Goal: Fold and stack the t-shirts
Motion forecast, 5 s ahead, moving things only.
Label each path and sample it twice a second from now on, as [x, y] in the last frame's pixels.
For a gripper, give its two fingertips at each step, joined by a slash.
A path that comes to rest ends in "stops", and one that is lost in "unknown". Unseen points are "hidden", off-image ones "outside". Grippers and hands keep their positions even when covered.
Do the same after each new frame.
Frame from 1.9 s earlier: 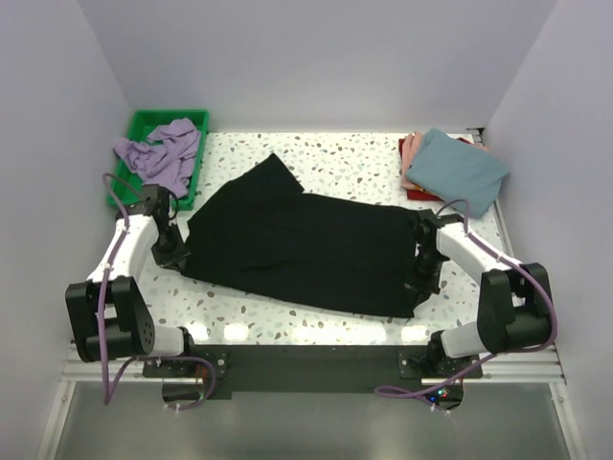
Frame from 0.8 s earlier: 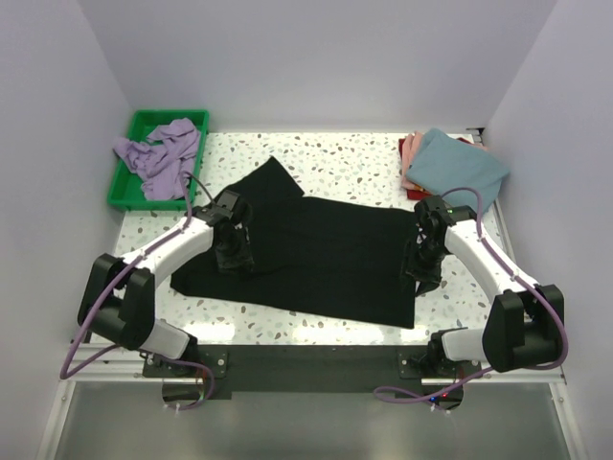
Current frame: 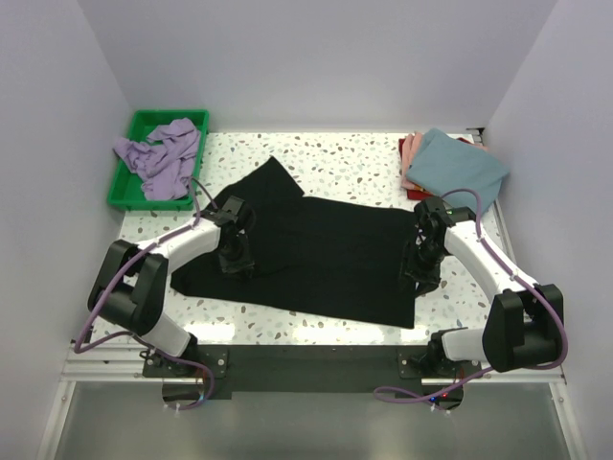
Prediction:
robot's left gripper: [243, 277]/[250, 276] [248, 267]/[248, 267] [257, 251]/[257, 251] [266, 244]/[273, 244] [267, 220]/[286, 217] [226, 246]/[245, 238] [223, 263]/[242, 254] [214, 268]/[235, 260] [208, 278]/[231, 269] [208, 278]/[231, 268] [216, 234]/[240, 224]
robot's right gripper: [399, 290]/[414, 295] [399, 290]/[414, 295] [400, 292]/[414, 297] [400, 293]/[414, 297] [400, 290]/[414, 294] [366, 260]/[381, 263] [277, 261]/[290, 261] [246, 260]/[258, 260] [253, 255]/[265, 254] [269, 242]/[281, 242] [322, 230]/[335, 230]

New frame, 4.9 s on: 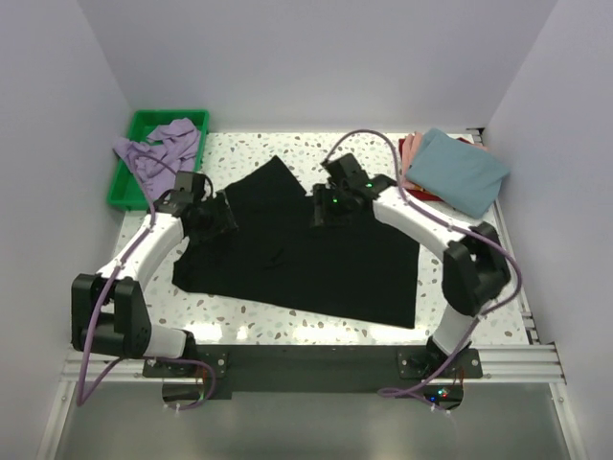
black t-shirt: [296, 250] [296, 250] [296, 260] [297, 273] [298, 279] stops
robot's left gripper: [213, 239]/[237, 229] [234, 249]/[258, 239] [231, 263]/[257, 250] [229, 289]/[254, 273] [223, 278]/[251, 262] [230, 217]/[259, 205] [238, 201]/[266, 191] [241, 201]/[268, 190] [243, 198]/[268, 189] [248, 193]/[261, 189] [252, 188]/[260, 186]
robot's right gripper: [310, 226]/[323, 226] [359, 273]/[373, 273] [366, 280]/[378, 281] [369, 294]/[382, 296] [377, 292]/[390, 293] [402, 242]/[413, 244] [412, 225]/[419, 228] [412, 222]/[419, 225] stops

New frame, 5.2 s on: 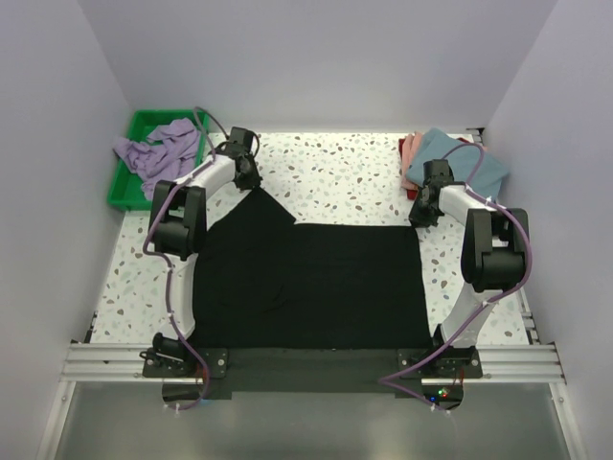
black t-shirt: [298, 279] [300, 275] [302, 261] [304, 243] [305, 249] [306, 256] [306, 260] stops
robot's left gripper: [254, 187]/[257, 186] [257, 184]/[257, 184] [256, 172]/[256, 172] [249, 155]/[249, 155] [237, 190]/[237, 190] [227, 223]/[227, 223] [220, 235]/[220, 235] [215, 239]/[215, 239] [217, 250]/[217, 250] [221, 263]/[221, 263] [220, 267]/[220, 267]
robot's right gripper: [414, 225]/[414, 226] [414, 228]/[414, 228] [417, 200]/[417, 200] [415, 190]/[415, 190] [416, 209]/[416, 209] [421, 228]/[421, 228] [423, 238]/[423, 238] [426, 245]/[426, 245] [422, 255]/[430, 257] [353, 241]/[363, 241] [282, 282]/[290, 281]

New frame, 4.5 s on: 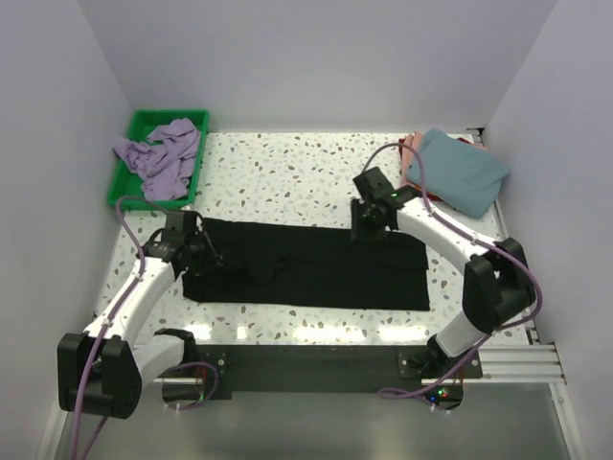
robot's left gripper: [221, 263]/[221, 263] [220, 267]/[220, 267] [220, 271]/[220, 271] [220, 270]/[220, 270] [217, 275]/[217, 275] [207, 286]/[224, 276] [212, 264]/[227, 256] [219, 259]/[233, 252] [220, 258]/[233, 252] [219, 254]/[234, 248] [209, 210]/[227, 203]
robot's right gripper: [353, 241]/[363, 241] [282, 282]/[290, 281] [264, 280]/[273, 279] [264, 285]/[270, 285] [273, 284]/[273, 284] [279, 282]/[279, 282] [281, 282]/[281, 282] [286, 280]/[286, 280] [291, 277]/[292, 277] [292, 277]/[298, 275] [350, 220]/[358, 220]

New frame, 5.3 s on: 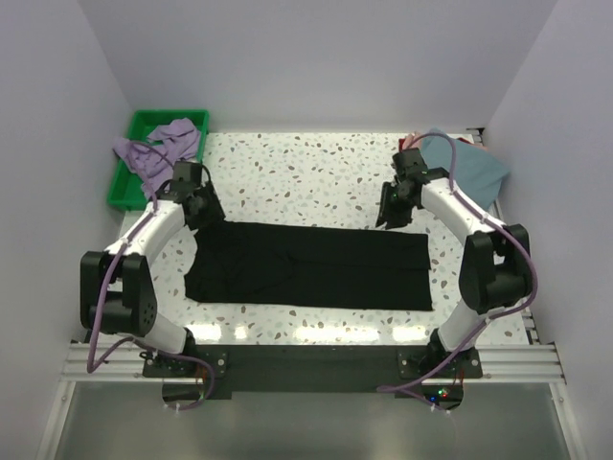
black t-shirt: [308, 265] [308, 265] [308, 265] [309, 265] [312, 264] [317, 264] [318, 264] [323, 266] [328, 267] [328, 267] [331, 264]
robot's left gripper: [207, 223]/[222, 217] [207, 229]/[222, 223] [208, 225]/[223, 219] [206, 225]/[222, 218] [207, 224]/[222, 218] [216, 219]/[224, 216] [219, 220]/[219, 220] [214, 220]/[222, 217] [232, 196]/[241, 193] [255, 224]/[265, 220] [263, 251]/[271, 248]
robot's right gripper: [377, 225]/[385, 227] [420, 231]/[428, 235] [420, 236]/[428, 239] [423, 239]/[427, 240] [427, 238]/[427, 238] [432, 239]/[432, 239] [433, 240]/[433, 240] [440, 244]/[440, 244] [447, 241]/[454, 243] [419, 223]/[432, 226] [377, 246]/[388, 247]

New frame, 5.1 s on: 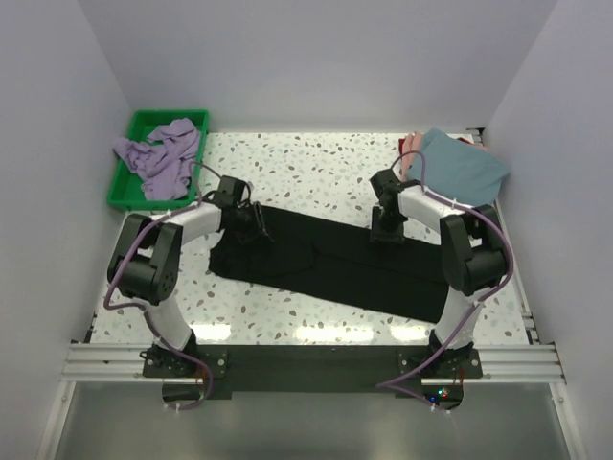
black t-shirt: [331, 263] [329, 252] [324, 244] [322, 242] [322, 240] [313, 235] [305, 231] stops
robot's left gripper: [264, 243]/[273, 240] [273, 199]/[281, 197] [279, 182]/[290, 180] [268, 187]/[281, 183] [272, 194]/[285, 189] [283, 179]/[295, 176] [287, 173]/[300, 170] [270, 159]/[288, 157] [241, 268]/[262, 268] [241, 284]/[262, 281] [242, 293]/[261, 290]
robot's right gripper: [377, 249]/[388, 250] [373, 249]/[384, 251] [356, 257]/[367, 258] [363, 267]/[375, 267] [362, 284]/[373, 285] [330, 292]/[341, 294] [316, 290]/[327, 291] [328, 289]/[340, 289] [342, 322]/[355, 322] [342, 325]/[352, 326] [345, 327]/[346, 327]

